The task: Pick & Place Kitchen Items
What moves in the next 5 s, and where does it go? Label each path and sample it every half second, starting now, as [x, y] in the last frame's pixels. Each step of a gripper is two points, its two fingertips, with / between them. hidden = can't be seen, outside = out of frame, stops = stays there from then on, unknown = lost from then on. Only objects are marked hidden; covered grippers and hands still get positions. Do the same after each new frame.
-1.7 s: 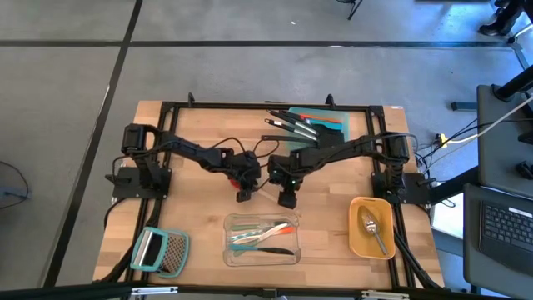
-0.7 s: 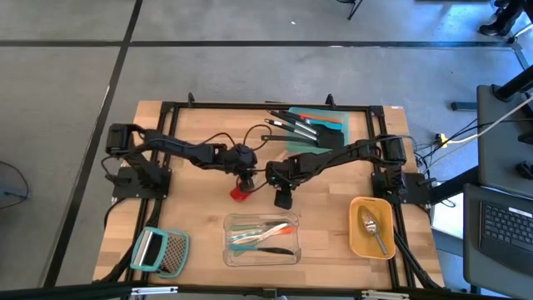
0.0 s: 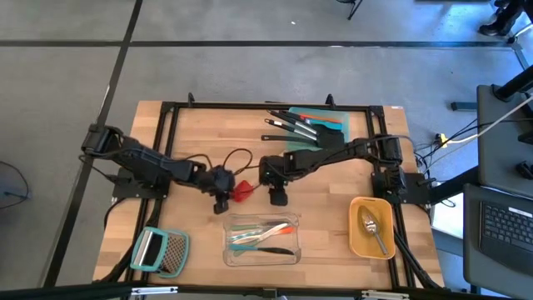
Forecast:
robot's left gripper: [234, 193]/[235, 198] [233, 182]/[235, 187] [233, 180]/[235, 184] stops
robot's right gripper: [268, 193]/[268, 183] [259, 188]/[256, 178] [256, 191]/[253, 180] [252, 190]/[249, 180] [249, 186]/[248, 175] [252, 197]/[249, 187] [249, 195]/[246, 185] [246, 190]/[243, 180] [247, 182]/[245, 172] [246, 181]/[245, 171] [247, 178]/[247, 177]

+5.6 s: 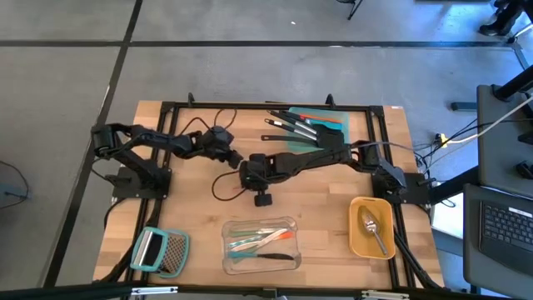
red spatula with wooden handle: [266, 173] [268, 174] [269, 178] [270, 178] [270, 177] [270, 175] [270, 174] [270, 173] [270, 171] [273, 164] [277, 150]
robot's left gripper: [241, 157]/[244, 159] [241, 177]/[241, 184] [244, 173]/[245, 183] [243, 166]/[244, 176] [244, 170]/[245, 181] [251, 172]/[252, 184] [246, 172]/[249, 183] [245, 174]/[247, 180] [246, 175]/[247, 181] [246, 181]/[246, 181] [251, 178]/[252, 178]
robot's right gripper: [251, 183]/[251, 182] [254, 181]/[254, 180] [255, 181]/[255, 180] [257, 177]/[257, 176] [255, 176]/[255, 175] [256, 176]/[256, 175] [256, 176]/[256, 175] [256, 176]/[256, 176] [256, 177]/[257, 176] [261, 176]/[262, 170] [269, 153]/[272, 144]

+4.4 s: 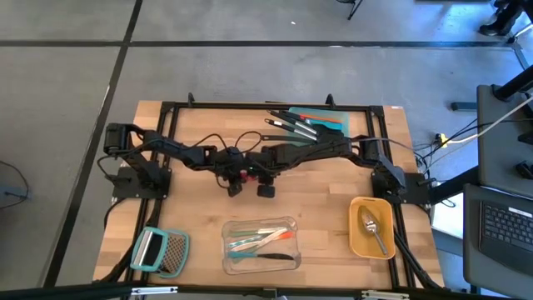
red spatula with wooden handle: [272, 167] [276, 153] [281, 139] [280, 104] [272, 85] [281, 85] [288, 81] [294, 88] [296, 90] [297, 94] [300, 100]
robot's left gripper: [246, 181]/[246, 181] [248, 180]/[248, 180] [263, 162]/[263, 163] [272, 140]/[272, 141] [267, 125]/[267, 125] [273, 129]/[273, 129] [281, 126]/[281, 126] [283, 132]/[283, 132] [284, 133]/[284, 133] [284, 134]/[284, 135] [284, 127]/[283, 130]
robot's right gripper: [260, 178]/[260, 173] [266, 157]/[269, 147] [281, 140]/[283, 134] [282, 104]/[285, 99] [289, 135]/[290, 130] [306, 93]/[306, 91] [305, 79]/[303, 77] [301, 82]/[300, 78] [296, 81]/[295, 79] [296, 80]/[296, 80] [296, 89]/[296, 89]

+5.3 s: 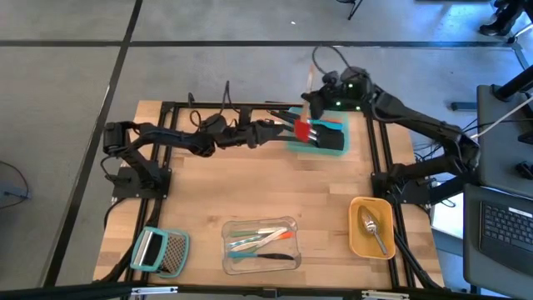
red spatula with wooden handle: [306, 103] [306, 117] [306, 130] [307, 135] [309, 142] stops
robot's left gripper: [284, 126]/[283, 128] [283, 124]/[283, 126] [283, 127]/[284, 129] [284, 128]/[284, 130] [283, 130]/[284, 133] [283, 133]/[285, 134] [281, 117]/[280, 119] [281, 121]/[276, 126] [283, 142]/[275, 148] [284, 145]/[278, 151] [285, 144]/[281, 150]
robot's right gripper: [299, 98]/[300, 97] [315, 112]/[315, 112] [307, 125]/[307, 125] [307, 134]/[307, 133] [304, 144]/[304, 143] [304, 145]/[304, 139] [302, 123]/[304, 116] [296, 129]/[297, 122] [296, 164]/[298, 156] [314, 178]/[316, 171] [337, 170]/[337, 164]

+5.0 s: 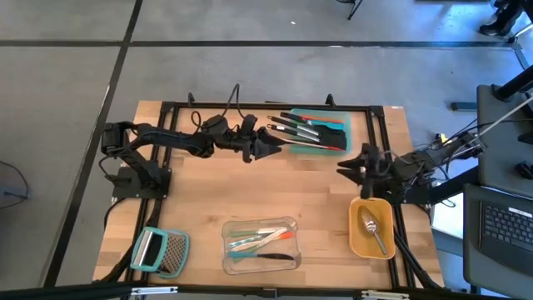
robot's left gripper: [285, 144]/[281, 150] [285, 143]/[281, 149] [284, 144]/[281, 149] [283, 148]/[278, 154] [282, 148]/[277, 154] [278, 132]/[273, 143] [246, 131]/[243, 144] [217, 137]/[215, 151] [208, 148]/[206, 166] [202, 154]/[198, 172] [203, 161]/[199, 177]
robot's right gripper: [337, 170]/[337, 164] [337, 172]/[337, 167] [336, 168]/[336, 162] [335, 166]/[335, 160] [334, 161]/[335, 156] [335, 154]/[337, 150] [341, 141]/[343, 140] stops

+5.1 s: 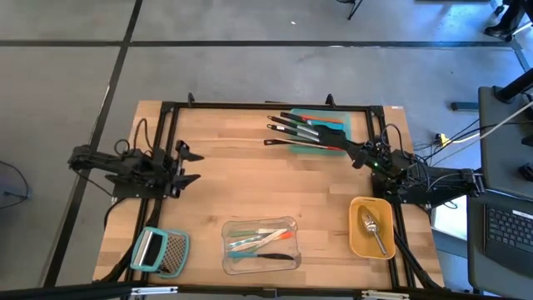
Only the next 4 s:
robot's left gripper: [205, 160]/[201, 177] [204, 162]/[200, 179] [212, 165]/[210, 180] stops

